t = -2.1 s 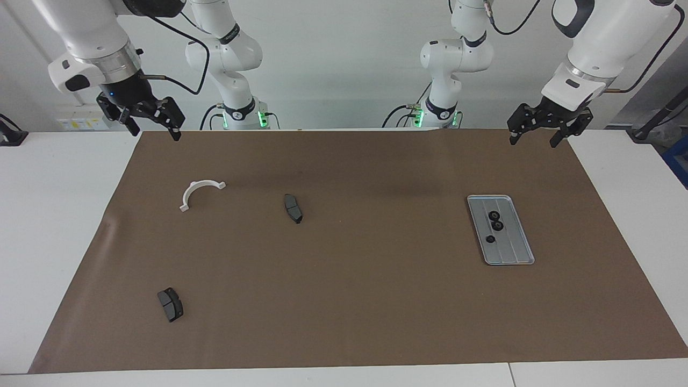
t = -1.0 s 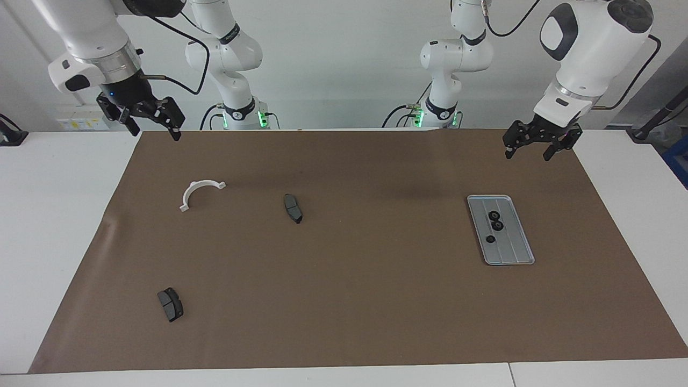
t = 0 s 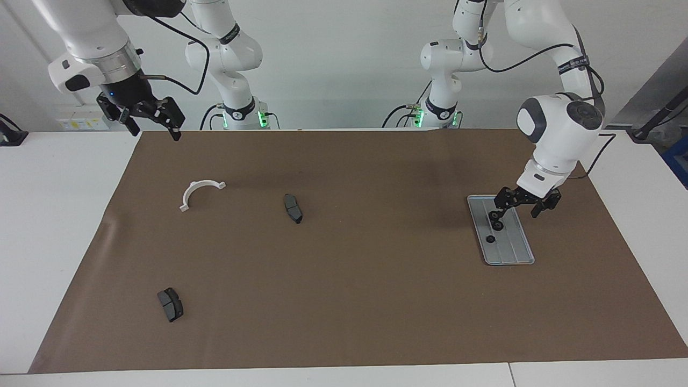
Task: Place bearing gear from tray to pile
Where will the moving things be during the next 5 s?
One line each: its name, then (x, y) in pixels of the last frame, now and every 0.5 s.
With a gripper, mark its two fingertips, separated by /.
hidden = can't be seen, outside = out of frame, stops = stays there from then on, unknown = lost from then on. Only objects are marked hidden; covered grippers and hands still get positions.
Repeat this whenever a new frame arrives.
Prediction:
black bearing gear: (498, 226) (498, 226) (498, 226) (498, 226) (498, 226) (498, 226) (493, 226) (468, 225) (442, 225) (391, 216) (365, 218)
robot's left gripper: (502, 215)/(533, 215) (498, 225)/(525, 226) (493, 227)/(517, 229) (490, 228)/(513, 231) (490, 228)/(512, 231) (494, 229)/(505, 230) (495, 229)/(506, 230) (501, 229)/(512, 230) (443, 228)/(454, 227) (390, 219)/(400, 217) (363, 221)/(373, 219)

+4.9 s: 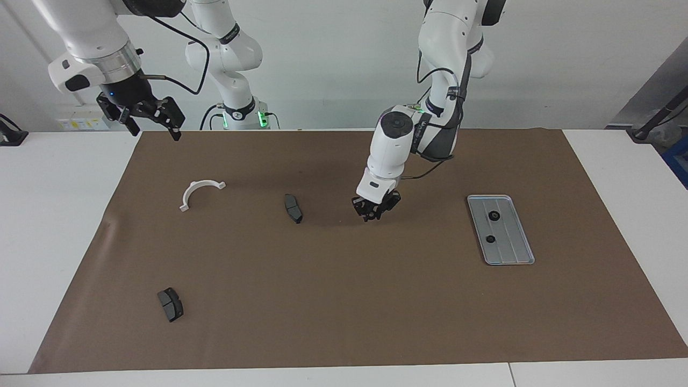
robot's left gripper: (366, 221)/(376, 219) (356, 224)/(366, 222) (356, 229)/(370, 226) (369, 233)/(392, 227) (437, 245)/(461, 243) (494, 238)/(518, 241) (489, 239)/(510, 241) (488, 240)/(506, 240) (485, 240)/(501, 240) (485, 240)/(496, 239) (486, 240)/(494, 239)
robot's right gripper: (138, 133)/(176, 138) (138, 133)/(176, 138) (138, 133)/(176, 137) (138, 133)/(176, 137) (140, 134)/(179, 138) (195, 158)/(233, 158) (258, 180)/(293, 179) (309, 198)/(342, 197) (333, 208)/(363, 208) (348, 219)/(376, 217) (350, 222)/(375, 220)

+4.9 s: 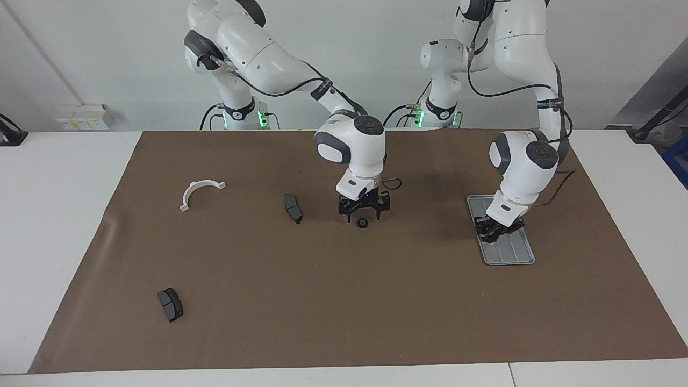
black bearing gear: (362, 223) (362, 223) (362, 223) (364, 223) (359, 223) (342, 222) (291, 236) (241, 251) (218, 254) (202, 256) (202, 256)
small black bearing gear: (490, 239) (490, 239) (491, 239) (473, 239) (440, 236) (418, 232) (385, 225) (364, 225) stops
robot's left gripper: (485, 240)/(495, 239) (487, 239)/(494, 239) (488, 240)/(495, 239) (482, 240)/(490, 239) (431, 236)/(439, 234) (418, 233)/(425, 231) (377, 223)/(384, 221) (360, 227)/(368, 225) (357, 228)/(375, 224) (421, 238)/(439, 234) (476, 220)/(495, 221)
robot's right gripper: (350, 221)/(377, 219) (354, 223)/(375, 221) (354, 223)/(372, 221) (358, 225)/(370, 223) (357, 225)/(368, 224) (336, 222)/(347, 222) (284, 239)/(296, 237) (230, 251)/(242, 248) (200, 254)/(212, 250) (190, 257)/(213, 250) (215, 247)/(248, 241)

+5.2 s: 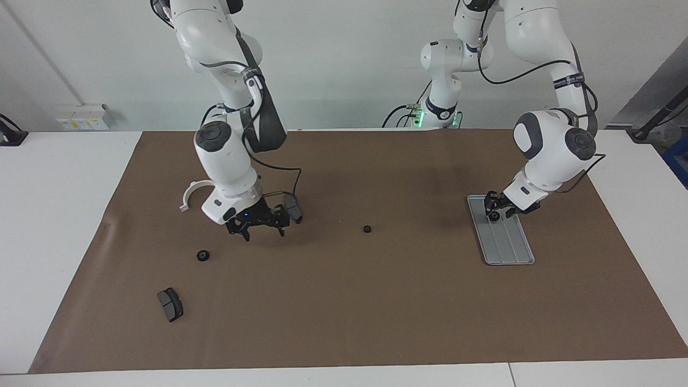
small black bearing gear: (367, 229) (367, 229) (367, 229) (367, 229) (367, 229) (367, 229) (366, 229) (355, 231) (310, 231) (261, 245) (235, 251)
black bearing gear: (493, 215) (493, 215) (493, 215) (493, 215) (493, 215) (497, 219) (465, 218) (429, 213) (394, 208) (365, 212) (359, 215)
robot's left gripper: (488, 214)/(507, 216) (487, 213)/(505, 215) (485, 213)/(502, 215) (489, 214)/(500, 215) (489, 214)/(499, 215) (495, 218)/(505, 218) (458, 216)/(468, 216) (425, 213)/(435, 211) (388, 206)/(398, 205) (359, 212)/(369, 210) (352, 212)/(369, 209)
robot's right gripper: (249, 239)/(280, 234) (306, 220)/(338, 217) (342, 226)/(370, 224) (351, 225)/(378, 222) (356, 228)/(375, 226) (360, 229)/(373, 227) (363, 229)/(370, 228) (355, 230)/(363, 229) (305, 230)/(313, 229) (256, 243)/(264, 242) (230, 250)/(237, 249)

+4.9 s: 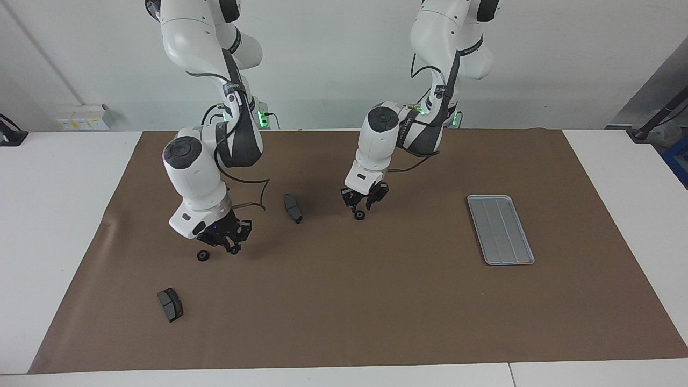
robot's left gripper: (353, 212)/(366, 209) (366, 217)/(393, 211) (444, 203)/(474, 201) (506, 164)/(538, 166) (514, 154)/(549, 156) (516, 152)/(551, 153) (517, 152)/(553, 152) stops
robot's right gripper: (230, 249)/(238, 248) (234, 252)/(243, 251) (221, 252)/(252, 246) (253, 229)/(285, 227) (312, 209)/(343, 207) (343, 216)/(372, 216) (349, 219)/(377, 217) (350, 218)/(371, 218) (353, 217)/(371, 216) stops

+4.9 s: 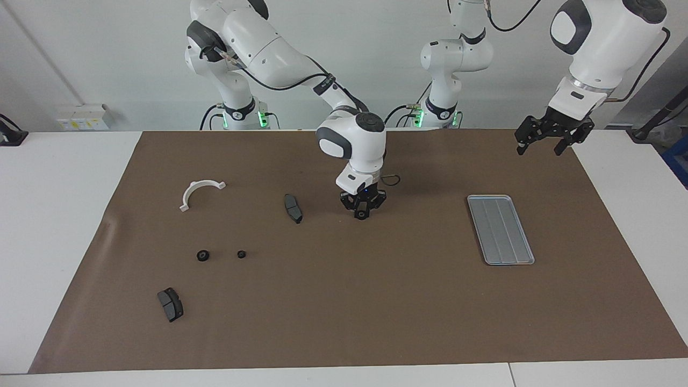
black bearing gear: (361, 214) (340, 215) (301, 220) (240, 230) (222, 230) (227, 224) stops
robot's right gripper: (356, 216)/(366, 216) (351, 217)/(362, 217) (293, 219)/(305, 220) (228, 230)/(240, 230) (218, 231)/(229, 230) (222, 222)/(233, 221) (211, 221)/(240, 218) (193, 225)/(226, 223) (164, 195)/(199, 198) (135, 161)/(171, 165) (138, 146)/(175, 150)

